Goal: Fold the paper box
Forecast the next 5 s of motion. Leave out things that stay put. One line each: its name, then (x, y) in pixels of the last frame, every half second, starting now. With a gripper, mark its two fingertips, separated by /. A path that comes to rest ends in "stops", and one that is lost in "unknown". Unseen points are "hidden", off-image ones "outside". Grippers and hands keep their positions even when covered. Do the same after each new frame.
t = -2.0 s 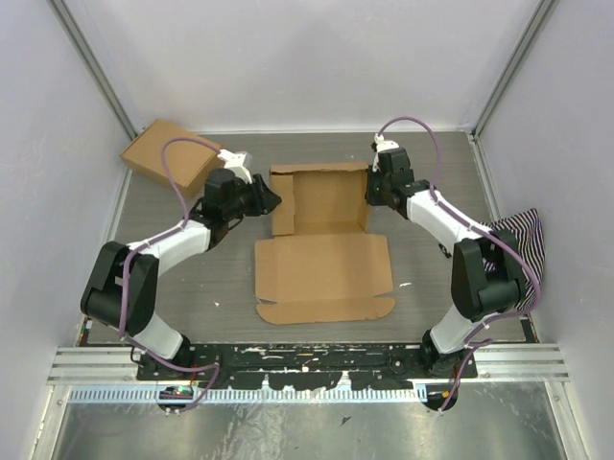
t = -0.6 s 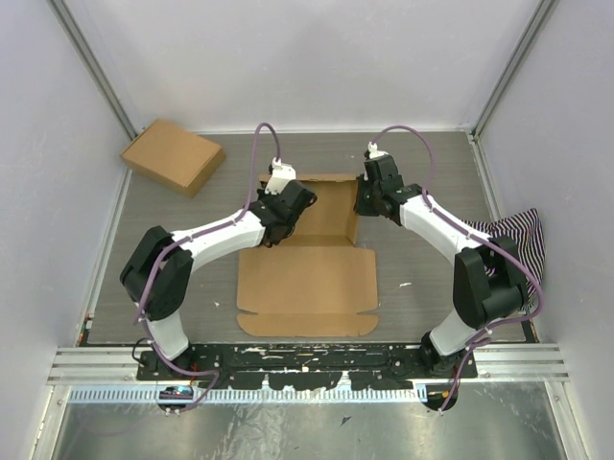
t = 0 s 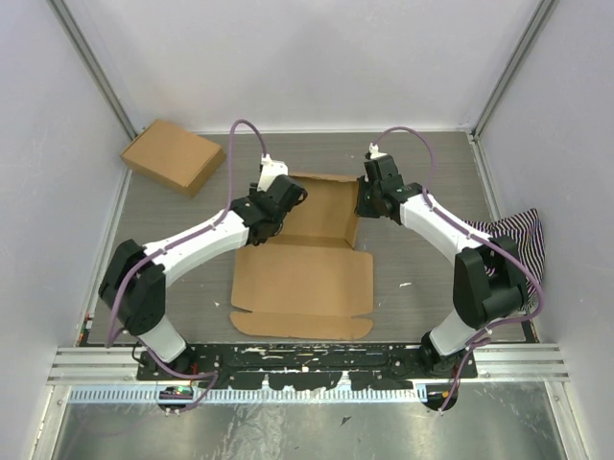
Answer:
brown cardboard box with hinged lid: (304, 260) (306, 255) (307, 254) (310, 254) (320, 261) (327, 271) (335, 282) (337, 285) (337, 285) (353, 255) (368, 226)
robot's left gripper: (255, 211)/(267, 213) (235, 209)/(248, 209) (223, 222)/(236, 221) (225, 226)/(237, 226) (228, 230)/(240, 229) (229, 230)/(240, 230) (229, 229)/(239, 229) (218, 228)/(230, 226) (210, 232)/(222, 230) (209, 235)/(221, 233) (213, 236)/(225, 234)
robot's right gripper: (356, 212)/(358, 212) (355, 204)/(368, 204) (350, 202)/(362, 202) (357, 209)/(362, 209) (366, 208)/(367, 208) (345, 207)/(346, 206) (326, 217)/(331, 211) (304, 196)/(321, 191) (270, 222)/(299, 222) (277, 219)/(291, 218) (285, 223)/(290, 219)

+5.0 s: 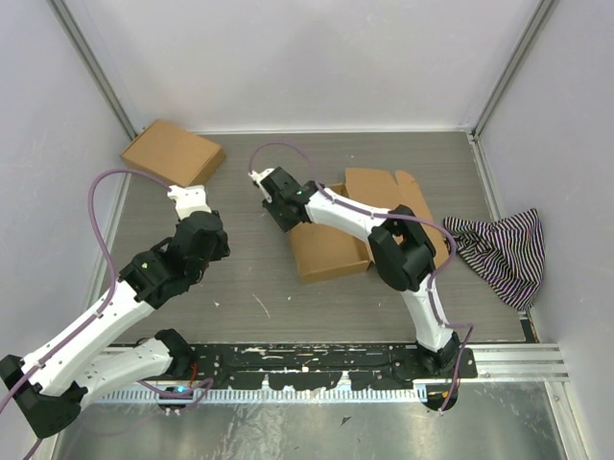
brown cardboard box with hinged lid: (368, 226) (356, 240) (342, 252) (330, 254) (330, 254) (330, 254) (330, 254) (329, 251) (324, 246) (318, 241) (316, 243)
robot's left gripper: (213, 236)/(225, 234) (211, 234)/(222, 232) (202, 226)/(222, 222) (222, 196)/(240, 191) (256, 202)/(271, 197) (263, 212)/(276, 207) (272, 211)/(282, 207) (273, 212)/(283, 208) (267, 214)/(276, 211) (269, 199)/(277, 197) (244, 191)/(261, 188)
robot's right gripper: (284, 226)/(289, 221) (293, 278)/(296, 271) (293, 299)/(297, 279) (365, 225)/(373, 223) (379, 226)/(404, 241) (387, 229)/(412, 245) (387, 236)/(397, 243) (387, 222)/(388, 223) (376, 220)/(377, 220) (368, 215)/(368, 215) (369, 214)/(369, 214)

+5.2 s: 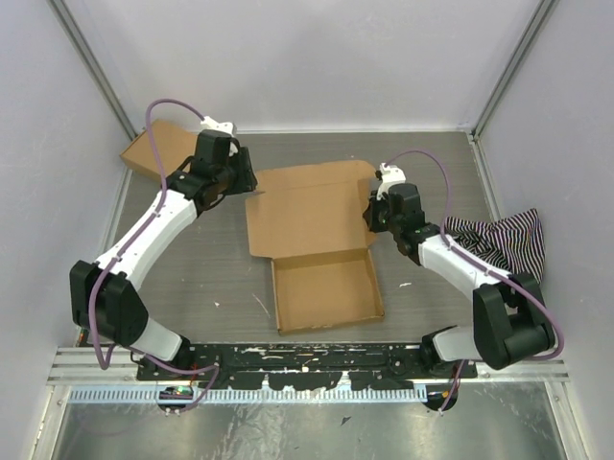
brown cardboard box with hinged lid: (317, 245) (317, 237) (317, 237) (317, 236) (319, 236) (319, 236) (318, 235) (316, 231) (316, 228) (316, 226) (318, 218)
robot's left gripper: (238, 183)/(255, 181) (242, 199)/(256, 198) (239, 199)/(254, 198) (239, 199)/(255, 197) (246, 197)/(256, 196) (258, 195)/(264, 194) (261, 196)/(261, 196) (261, 185)/(261, 185) (261, 184)/(261, 184) (263, 184)/(263, 184) (264, 172)/(267, 173)
robot's right gripper: (364, 214)/(365, 214) (365, 203)/(365, 203) (365, 204)/(365, 204) (364, 204)/(364, 204) (366, 205)/(366, 204) (365, 206)/(365, 205) (362, 207)/(368, 205) (361, 182)/(381, 179) (365, 184)/(384, 181) (370, 187)/(370, 187) (373, 174)/(373, 174)

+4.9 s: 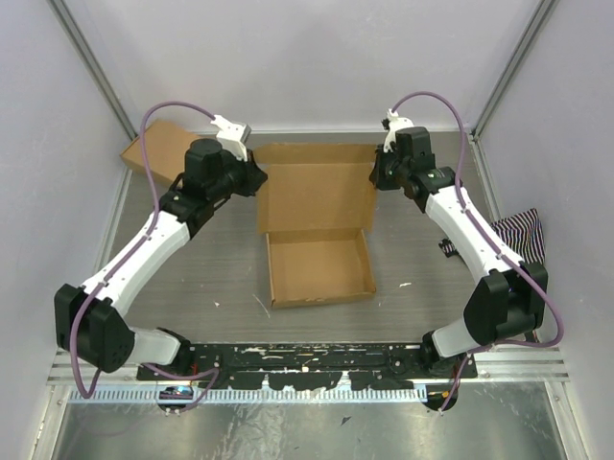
brown cardboard box with hinged lid: (318, 220) (318, 207) (314, 213) (313, 211) (313, 211) (312, 210) (310, 211) (309, 211) (309, 214) (313, 210) (318, 201)
robot's left gripper: (264, 174)/(266, 175) (268, 170)/(273, 170) (247, 178)/(258, 179) (235, 172)/(251, 174) (247, 169)/(255, 170) (244, 169)/(260, 171) (244, 171)/(256, 173) (257, 173)/(257, 173) (259, 176)/(259, 176) (263, 178)/(263, 178) (270, 168)/(270, 168)
robot's right gripper: (373, 177)/(373, 177) (368, 171)/(368, 171) (370, 174)/(370, 174) (369, 174)/(369, 174) (368, 175)/(368, 175) (368, 175)/(368, 175) (366, 178)/(366, 178) (365, 179)/(365, 179) (364, 182)/(365, 182) (365, 170)/(366, 170) (368, 162)/(368, 162)

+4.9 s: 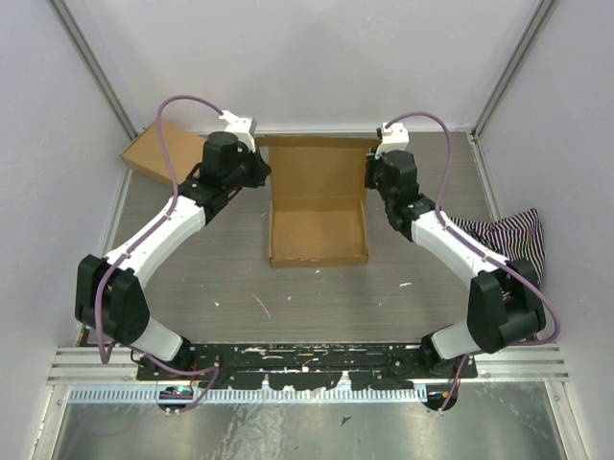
brown cardboard box with hinged lid: (318, 200) (318, 206) (317, 218) (316, 234) (316, 246) (316, 250) (316, 254) (316, 232) (316, 219) stops
robot's left gripper: (269, 169)/(269, 169) (270, 175)/(270, 175) (270, 193)/(270, 193) (263, 216)/(264, 216) (231, 238)/(240, 239) (237, 246)/(256, 246) (257, 253)/(276, 253) (265, 232)/(282, 232) (260, 210)/(283, 210) (240, 234)/(266, 232) (253, 243)/(275, 242)
robot's right gripper: (367, 163)/(368, 163) (368, 167)/(369, 167) (368, 184)/(368, 184) (359, 216)/(368, 216) (380, 243)/(399, 244) (354, 240)/(385, 241) (346, 248)/(369, 250) (344, 234)/(358, 236) (347, 211)/(368, 216) (353, 228)/(382, 232) (354, 243)/(384, 246)

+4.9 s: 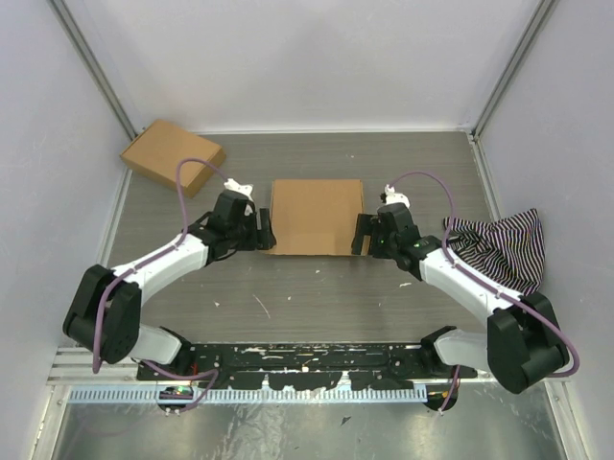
robot's left gripper: (252, 241)/(274, 240) (256, 243)/(278, 243) (262, 246)/(282, 247) (269, 249)/(283, 250) (267, 249)/(281, 249) (266, 252)/(280, 252) (263, 256)/(278, 256) (263, 255)/(278, 256) (264, 254)/(279, 255) (263, 258)/(277, 259) (253, 239)/(271, 239)
robot's right gripper: (353, 244)/(383, 247) (350, 247)/(377, 249) (346, 246)/(371, 247) (346, 248)/(364, 248) (346, 244)/(364, 245) (344, 249)/(363, 250) (342, 249)/(361, 251) (342, 249)/(361, 250) (344, 251)/(361, 252) (345, 254)/(362, 256) (342, 255)/(347, 254)

